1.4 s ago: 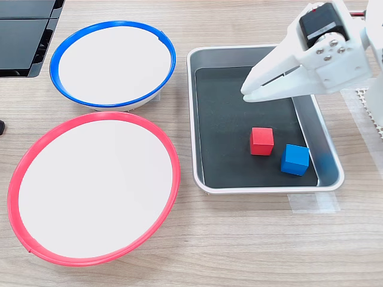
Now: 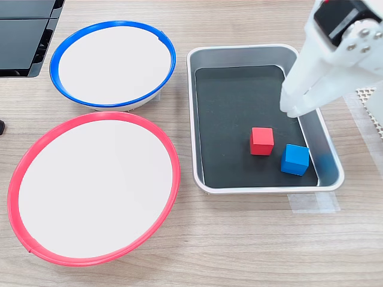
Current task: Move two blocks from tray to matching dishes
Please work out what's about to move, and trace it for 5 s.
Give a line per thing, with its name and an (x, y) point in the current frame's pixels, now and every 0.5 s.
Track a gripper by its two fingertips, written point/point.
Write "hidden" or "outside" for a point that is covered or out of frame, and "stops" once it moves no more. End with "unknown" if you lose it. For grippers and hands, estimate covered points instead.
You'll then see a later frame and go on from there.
blue cube: (295, 160) (295, 160) (295, 160) (295, 159) (288, 143) (178, 73) (124, 73) (109, 74) stops
red cube: (262, 141) (262, 141) (262, 141) (262, 141) (262, 141) (255, 141) (253, 141) (253, 141) (253, 141) (253, 141) (238, 133)
gripper: (278, 118)/(277, 118) (306, 142)/(282, 139) (300, 137)/(281, 147) (300, 139)/(297, 157) (291, 145)/(291, 148) (176, 58)/(174, 59) (143, 69)/(123, 71) (213, 86)/(211, 86) (279, 130)/(250, 119) (277, 144)/(250, 133) (251, 137)/(248, 137)

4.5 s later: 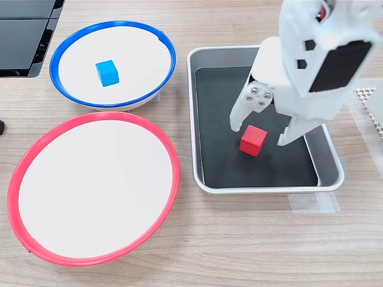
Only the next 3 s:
red cube: (253, 141) (238, 133) (111, 191) (92, 200) stops
gripper: (277, 144)/(250, 133) (251, 137)/(248, 137) (123, 192)/(111, 190) (147, 91)/(146, 90) (223, 94)/(222, 94) (231, 100)/(231, 100) (232, 101)/(231, 100)

